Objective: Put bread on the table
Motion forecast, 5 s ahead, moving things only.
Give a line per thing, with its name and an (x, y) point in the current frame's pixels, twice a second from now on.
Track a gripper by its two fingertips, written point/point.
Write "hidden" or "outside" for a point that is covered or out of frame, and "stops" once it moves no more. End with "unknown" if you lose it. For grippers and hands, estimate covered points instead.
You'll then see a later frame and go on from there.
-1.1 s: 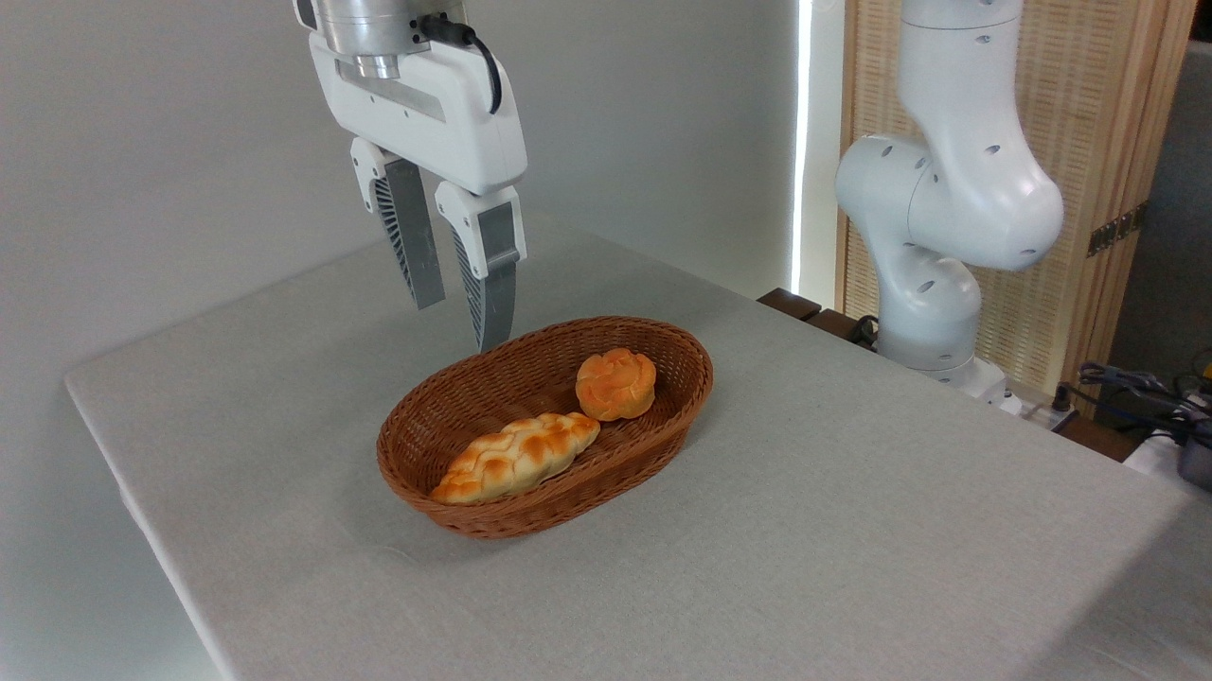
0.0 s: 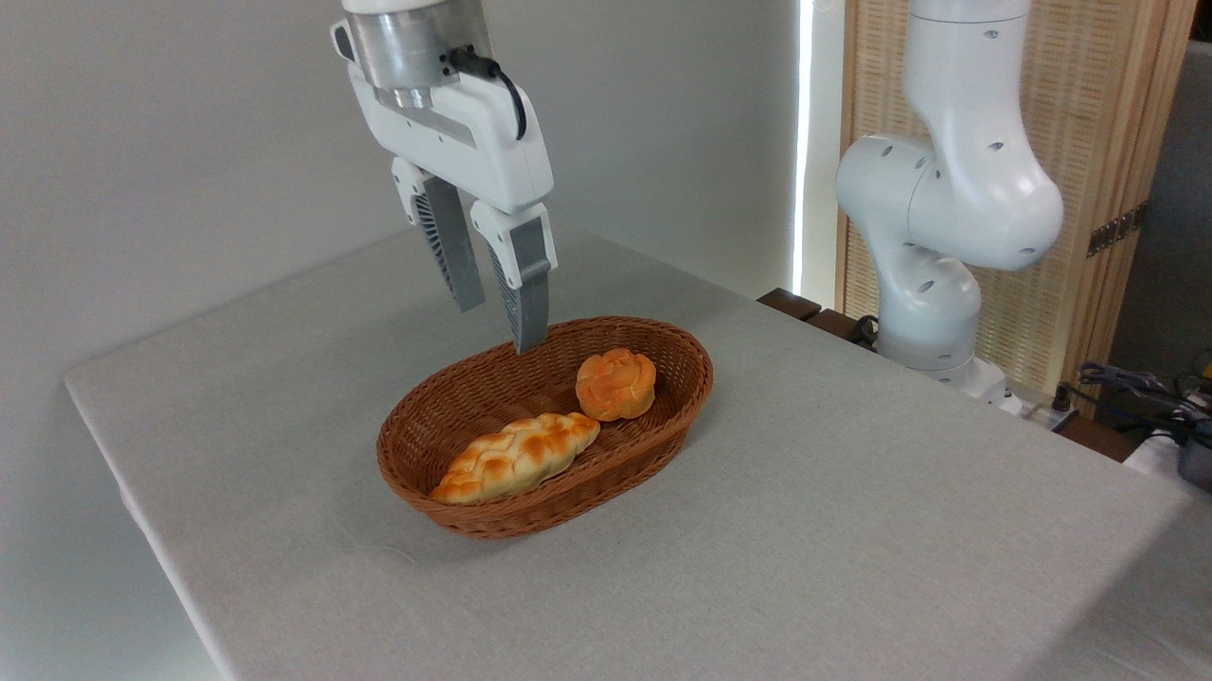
round orange bread roll: (615, 384) (615, 384) (615, 384) (615, 384) (614, 385) (590, 418) (550, 471) (510, 524) (517, 592) (513, 622) (513, 622)
white gripper with grey fingers: (472, 306)/(528, 352) (532, 327)/(583, 367) (570, 352)/(608, 388) (586, 361)/(622, 396) (593, 367)/(623, 396) (571, 399)/(598, 426) (531, 450)/(559, 479) (491, 500)/(519, 533) (498, 566)/(526, 603) (506, 564)/(545, 626) (466, 467)/(515, 532)

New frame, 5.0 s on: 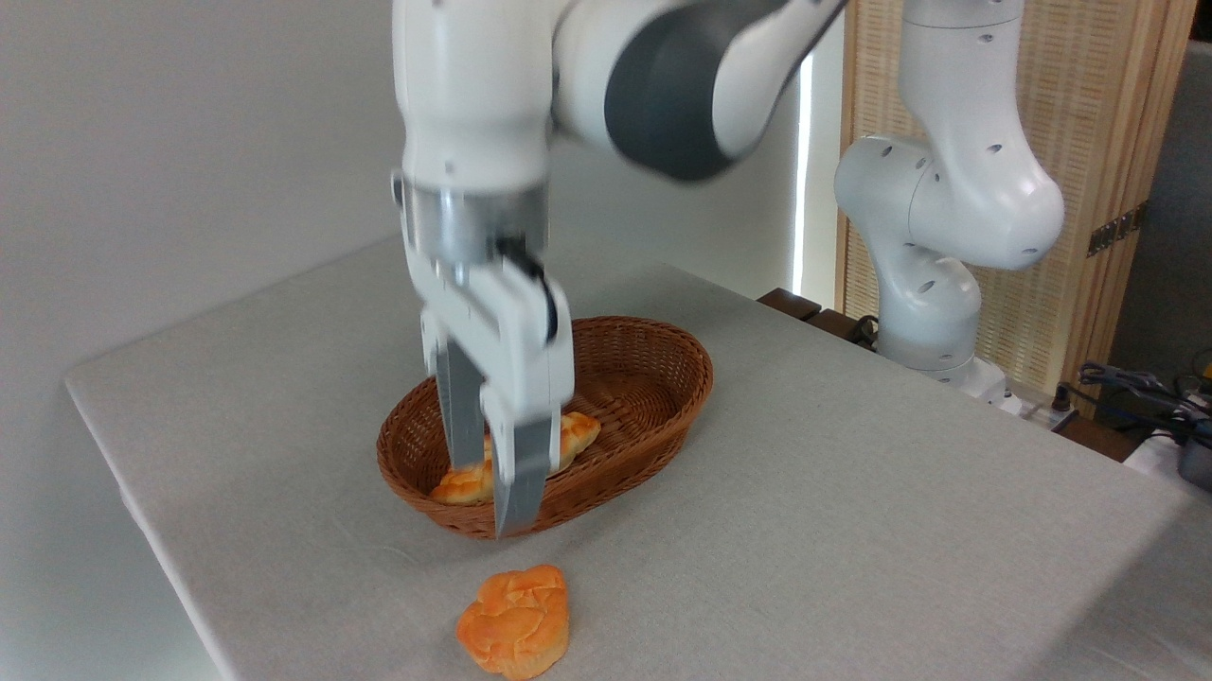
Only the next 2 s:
white gripper with grey fingers: (466, 467)/(515, 532) (434, 388)/(485, 441) (412, 322)/(464, 364) (431, 303)/(485, 343) (453, 291)/(515, 331)

